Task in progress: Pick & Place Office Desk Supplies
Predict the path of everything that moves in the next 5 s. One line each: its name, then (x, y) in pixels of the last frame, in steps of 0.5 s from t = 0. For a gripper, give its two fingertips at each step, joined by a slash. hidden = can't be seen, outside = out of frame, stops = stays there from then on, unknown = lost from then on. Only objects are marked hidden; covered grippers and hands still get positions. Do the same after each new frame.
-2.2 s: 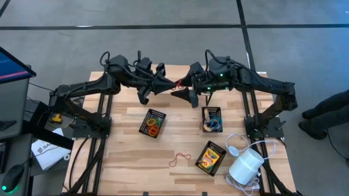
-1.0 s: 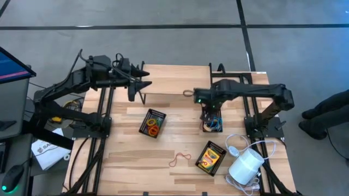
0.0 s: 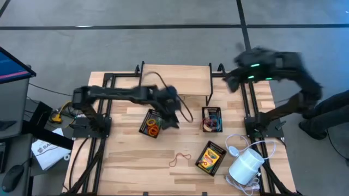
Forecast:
red rubber band: (179, 158) (179, 158) (179, 158) (179, 158) (181, 153) (184, 117) (178, 107) (180, 108) (177, 112) (179, 113) (181, 114)
robot's left gripper: (178, 122)/(178, 127) (177, 141)/(177, 148) (177, 153)/(176, 161) (180, 155)/(179, 162) (183, 152)/(183, 152) (190, 114)/(190, 114) (182, 100)/(182, 100) (181, 104)/(181, 104) (181, 106)/(181, 106) stops
robot's right gripper: (220, 81)/(227, 75) (231, 77)/(238, 73) (214, 90)/(222, 86) (207, 92)/(215, 87) (203, 95)/(210, 91) (208, 103)/(214, 97) (190, 108)/(196, 100) (181, 110)/(186, 101) (177, 109)/(182, 101) stops

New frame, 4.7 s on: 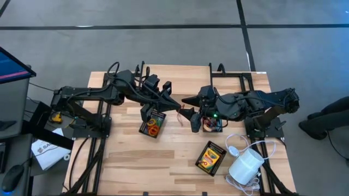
robot's left gripper: (181, 107)/(181, 107) (181, 107)/(181, 107) (181, 106)/(181, 106) (181, 106)/(181, 107) (181, 107)/(181, 107) (181, 106)/(180, 107) (182, 105)/(179, 109) (183, 103)/(179, 110) (183, 103)/(179, 110) (184, 98)/(182, 106) (180, 89)/(179, 97)
robot's right gripper: (177, 110)/(182, 101) (177, 110)/(182, 101) (178, 108)/(181, 102) (179, 108)/(179, 108) stops

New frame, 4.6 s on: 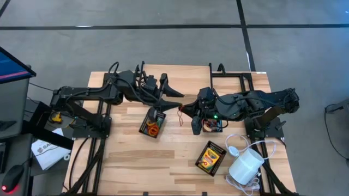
red rubber band: (180, 115) (180, 115) (180, 115) (181, 114) (181, 114) (185, 110) (198, 98) (211, 88) hidden hidden (212, 114)
robot's left gripper: (184, 96)/(182, 104) (178, 89)/(177, 97) (160, 86)/(159, 94) (136, 80)/(135, 88) (127, 78)/(127, 86) stops
robot's right gripper: (179, 108)/(179, 108) (179, 108)/(179, 108) (179, 107)/(179, 107) (179, 107)/(179, 107) (179, 107)/(179, 107) (185, 102)/(185, 102) (199, 88)/(199, 88) (214, 75)/(214, 75) (214, 75)/(214, 75) (210, 87)/(210, 87) (209, 101)/(209, 101)

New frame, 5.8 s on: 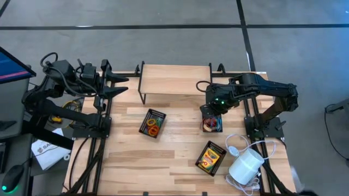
robot's right gripper: (210, 114)/(210, 114) (210, 113)/(210, 113) (207, 113)/(207, 113) (207, 113)/(207, 113) (210, 116)/(210, 116) (212, 118)/(212, 118) (212, 116)/(212, 116) (217, 119)/(217, 119) (217, 121)/(217, 121) (216, 123)/(216, 123) (214, 125)/(214, 125)

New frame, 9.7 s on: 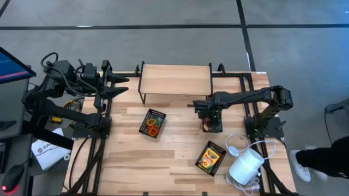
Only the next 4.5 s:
robot's right gripper: (212, 125)/(212, 119) (212, 121)/(213, 115) (211, 120)/(211, 114) (210, 119)/(212, 114) (205, 111)/(211, 111) (200, 111)/(206, 110) (195, 110)/(201, 110) (194, 111)/(200, 110) (200, 111)/(206, 111) (201, 112)/(206, 112)

